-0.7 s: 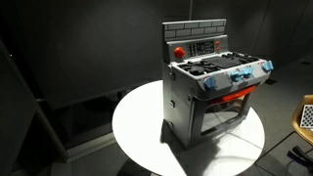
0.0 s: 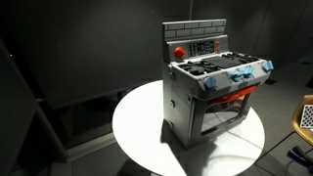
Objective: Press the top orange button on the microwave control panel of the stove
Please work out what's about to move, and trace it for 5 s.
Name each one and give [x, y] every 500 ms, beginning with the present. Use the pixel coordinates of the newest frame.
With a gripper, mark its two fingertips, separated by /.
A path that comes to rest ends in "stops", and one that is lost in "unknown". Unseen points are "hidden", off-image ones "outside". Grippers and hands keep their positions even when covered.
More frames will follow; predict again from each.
black robot gripper: outside outside outside [237, 31]/[262, 28] [231, 36]/[256, 33] [225, 40]/[248, 37] [220, 42]/[241, 39] [218, 43]/[239, 40] [220, 43]/[242, 40] [224, 42]/[246, 40] [239, 41]/[262, 39]

